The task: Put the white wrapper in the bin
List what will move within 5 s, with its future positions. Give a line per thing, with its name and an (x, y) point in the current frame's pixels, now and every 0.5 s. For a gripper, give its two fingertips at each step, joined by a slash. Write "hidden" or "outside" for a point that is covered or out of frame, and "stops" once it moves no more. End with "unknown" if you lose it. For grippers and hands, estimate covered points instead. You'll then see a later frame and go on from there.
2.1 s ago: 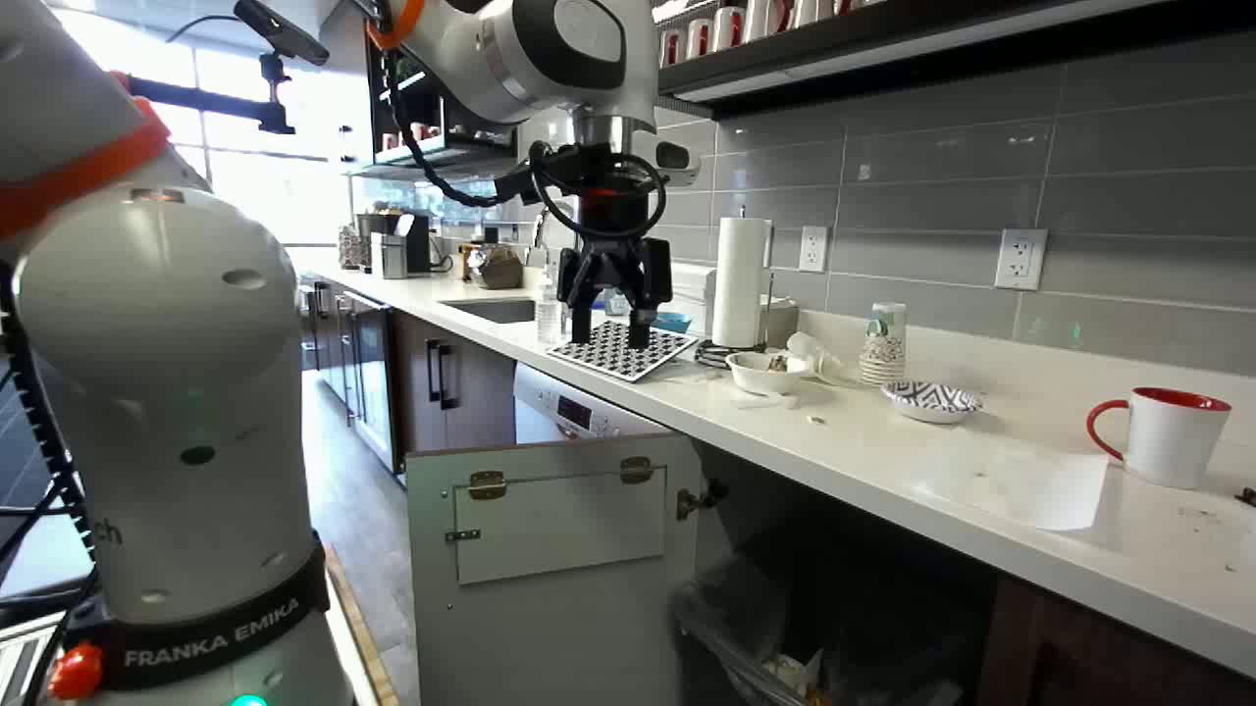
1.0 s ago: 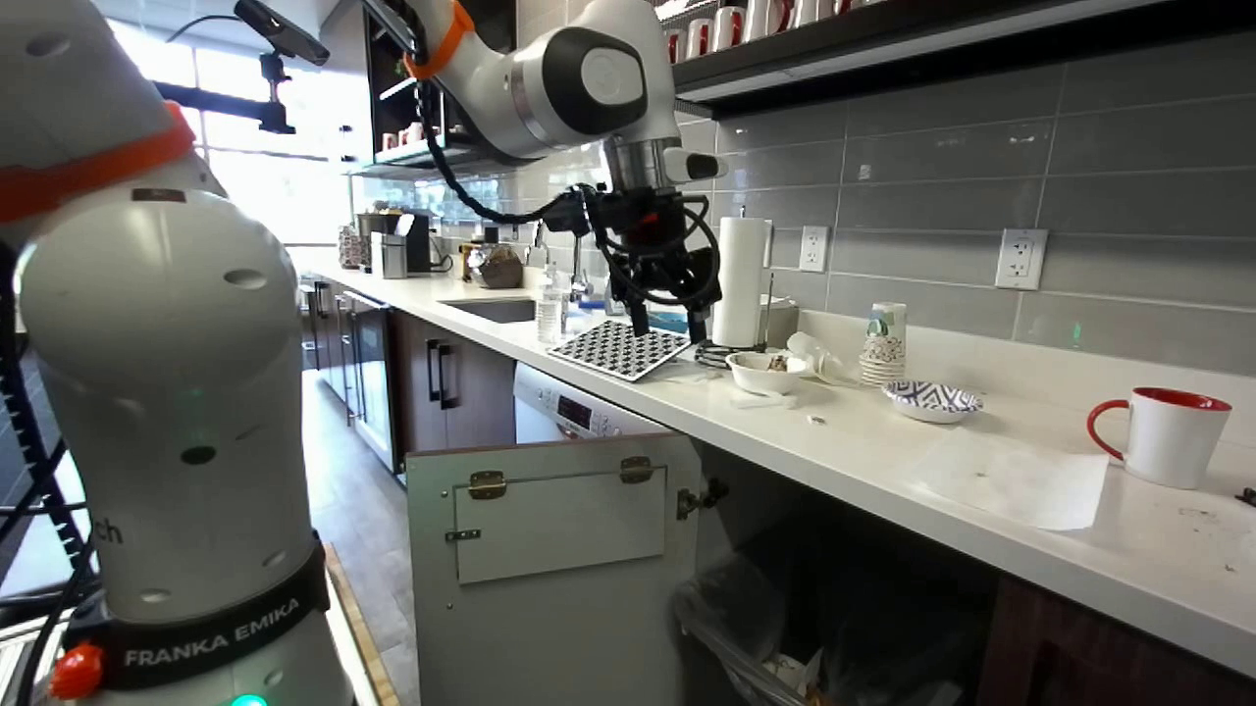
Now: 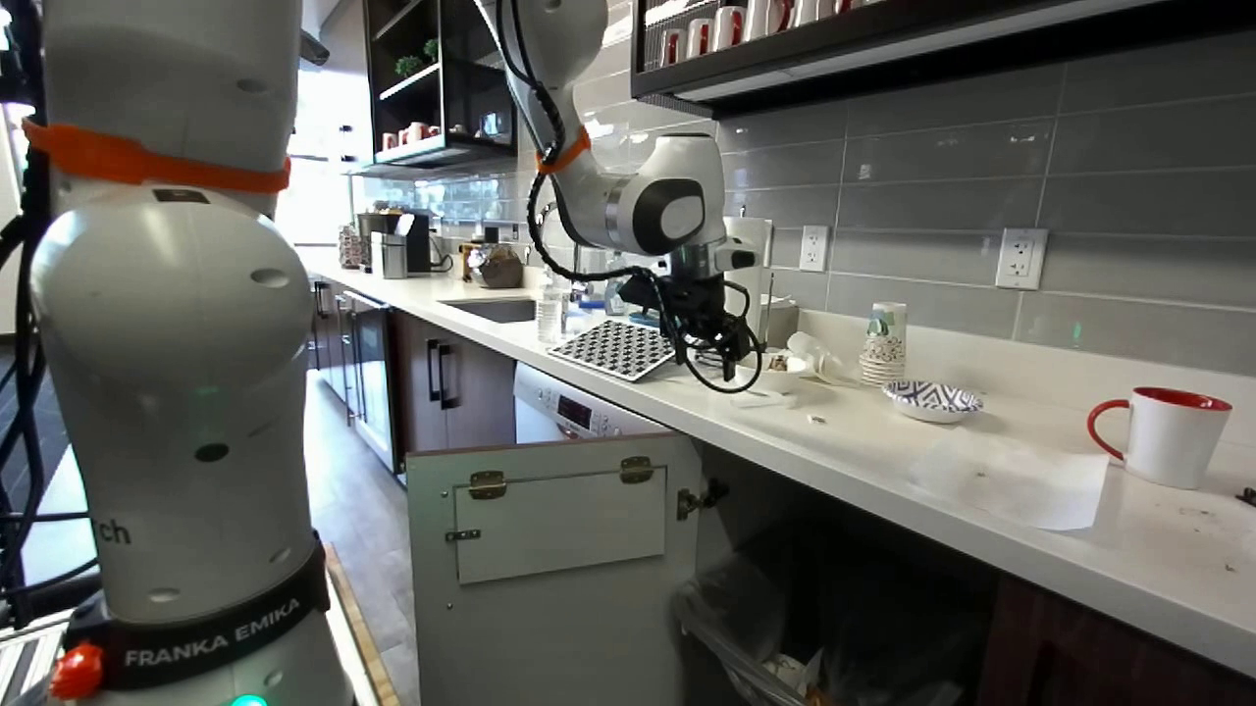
white wrapper: (763, 402) (763, 402) (763, 402) (763, 402) (774, 404) (806, 410) (810, 410) (769, 426) (705, 452) (642, 479) hidden
gripper: (727, 377)/(683, 363) (741, 392)/(699, 377) (758, 395)/(716, 381) (755, 401)/(732, 394) (759, 401)/(759, 401) (795, 410)/(794, 410) (812, 399)/(811, 398) (747, 413)/(747, 413) (670, 430)/(670, 430) (631, 476)/(631, 475) (655, 513)/(654, 513)

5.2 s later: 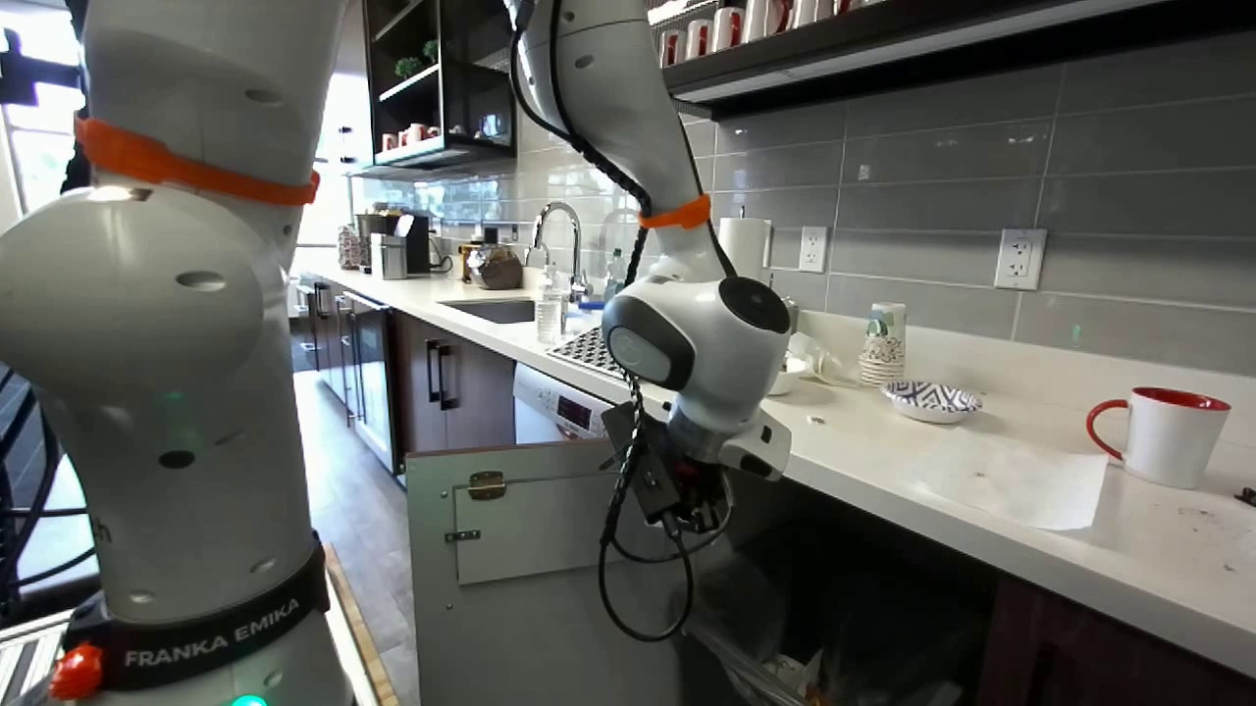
gripper: (669, 524)/(668, 523) (671, 523)/(670, 522) (690, 535)/(690, 534) (710, 562)/(709, 561) (733, 587)/(733, 587) (767, 613)/(767, 612) (800, 618)/(801, 617) (797, 628)/(807, 599) (780, 649)/(802, 593) (754, 665)/(770, 603) (733, 665)/(735, 598)

